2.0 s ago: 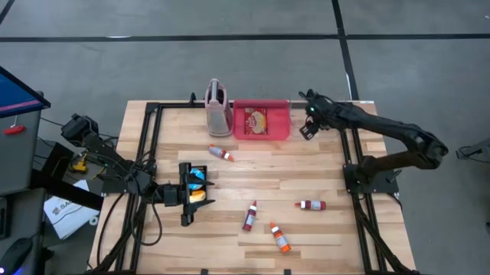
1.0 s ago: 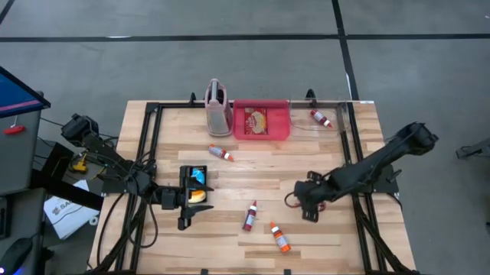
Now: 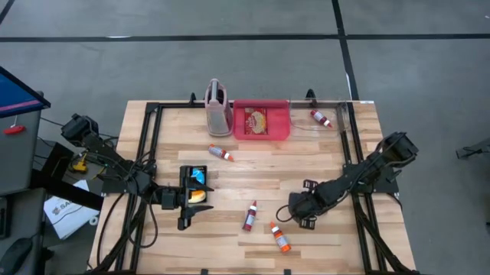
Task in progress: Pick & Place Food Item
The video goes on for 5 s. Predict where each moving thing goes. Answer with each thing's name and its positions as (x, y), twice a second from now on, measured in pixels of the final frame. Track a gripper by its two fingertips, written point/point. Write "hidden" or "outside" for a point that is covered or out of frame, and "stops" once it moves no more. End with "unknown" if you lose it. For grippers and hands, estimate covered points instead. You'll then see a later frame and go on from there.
robot's right gripper: (301, 208)/(302, 203) (282, 155)/(283, 150) (303, 108)/(306, 104) (305, 109)/(307, 107) (286, 164)/(286, 162) (273, 211)/(271, 208) (259, 211)/(252, 200) (259, 214)/(251, 203) (257, 215)/(248, 205) (258, 220)/(251, 210) (257, 219)/(254, 215)

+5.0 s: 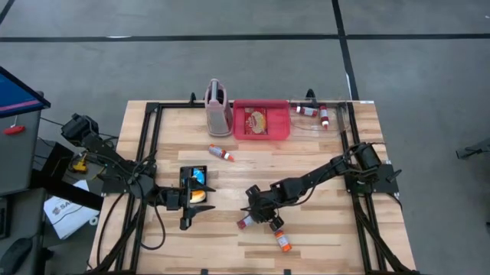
dark maroon bottle: (250, 219) (246, 215) hidden hidden hidden hidden hidden hidden (309, 128) hidden (308, 127)
robot's left gripper: (216, 192)/(215, 207) (216, 192)/(215, 207) (216, 193)/(215, 207) (216, 193)/(215, 208) (216, 192)/(216, 207) (216, 193)/(216, 208) (216, 193)/(216, 208) (217, 193)/(216, 208) (219, 188)/(219, 203) (222, 173)/(223, 186) (223, 149)/(226, 161)
robot's right gripper: (257, 219)/(254, 215) (251, 198)/(249, 193) (280, 136)/(281, 130) (314, 116)/(317, 112) (320, 113)/(325, 109) (316, 118)/(320, 116) (316, 121)/(320, 118) (313, 122)/(320, 117) (298, 124)/(303, 119) (277, 138)/(280, 131) (273, 158)/(275, 149)

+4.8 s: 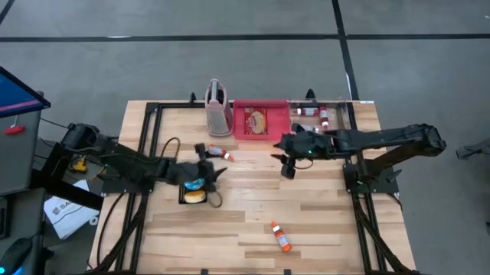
orange bottle with white label: (220, 153) (220, 153) hidden hidden hidden (242, 163) (246, 164) (251, 165) stops
robot's left gripper: (224, 157)/(227, 168) (218, 150)/(219, 159) (216, 149)/(214, 163) (223, 147)/(221, 160) (224, 150)/(223, 158) (236, 156)/(235, 163) (250, 164)/(249, 172) (259, 163)/(258, 171) stops
robot's right gripper: (272, 154)/(274, 146) (273, 161)/(275, 152) (274, 162)/(275, 154) (274, 165)/(275, 156) (274, 166)/(275, 157) (274, 166)/(275, 157) (267, 182)/(266, 171) (262, 180)/(261, 166) (257, 173)/(257, 160) (257, 173)/(257, 164) (257, 171)/(257, 165)

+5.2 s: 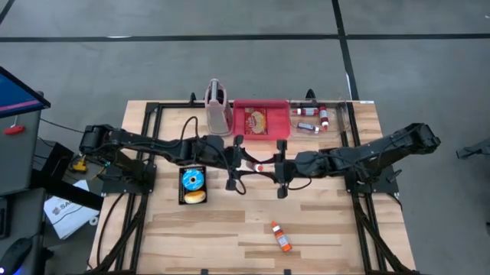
orange bottle with white label: (254, 166) (264, 163) (276, 165) hidden hidden hidden hidden hidden (328, 109) stops
robot's left gripper: (260, 163)/(259, 172) (254, 152)/(253, 164) (240, 167)/(239, 179) (229, 166)/(229, 179) (220, 180)/(218, 194) (220, 176)/(218, 190) (218, 177)/(217, 190) stops
robot's right gripper: (257, 171)/(257, 165) (262, 170)/(262, 164) (280, 165)/(281, 159) (301, 131)/(305, 127) (323, 104)/(328, 102) (326, 103)/(331, 101) (323, 110)/(328, 108) (319, 108)/(328, 102) (300, 149)/(304, 144) (290, 197)/(292, 191) (277, 208)/(282, 200)

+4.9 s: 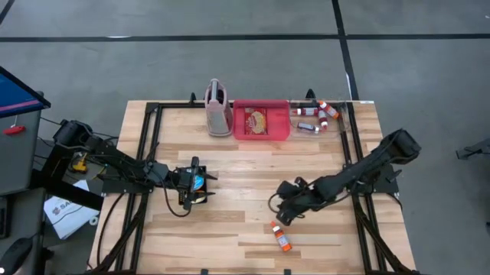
orange bottle with white label: (281, 238) (281, 238) (281, 238) (281, 238) (286, 239) (291, 233) (296, 209) hidden (321, 114) (325, 116) (320, 115)
robot's right gripper: (278, 206)/(282, 198) (273, 225)/(278, 216) (274, 230)/(281, 219) (272, 232)/(278, 222) (274, 233)/(279, 224) (278, 223)/(279, 221) (285, 185)/(286, 184) (298, 130)/(299, 129) (304, 107)/(305, 106) (313, 99)/(314, 98) (308, 108)/(309, 106)

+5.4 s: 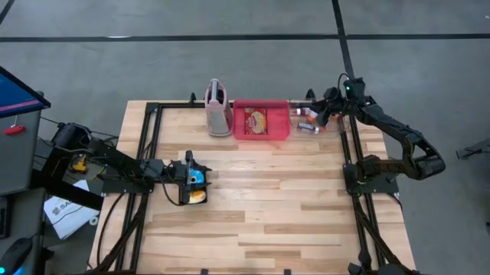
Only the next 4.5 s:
robot's left gripper: (212, 171)/(212, 183) (210, 171)/(209, 184) (210, 161)/(209, 173) (202, 161)/(200, 173) (198, 163)/(196, 175) (193, 165)/(190, 178) (198, 165)/(197, 176) stops
robot's right gripper: (309, 108)/(311, 104) (302, 119)/(302, 115) (298, 127)/(297, 123) (297, 130)/(296, 126) (294, 132)/(293, 128) (294, 132)/(293, 128) (277, 130)/(276, 124) (267, 154)/(267, 147) (299, 170)/(297, 163) (308, 167)/(307, 160)

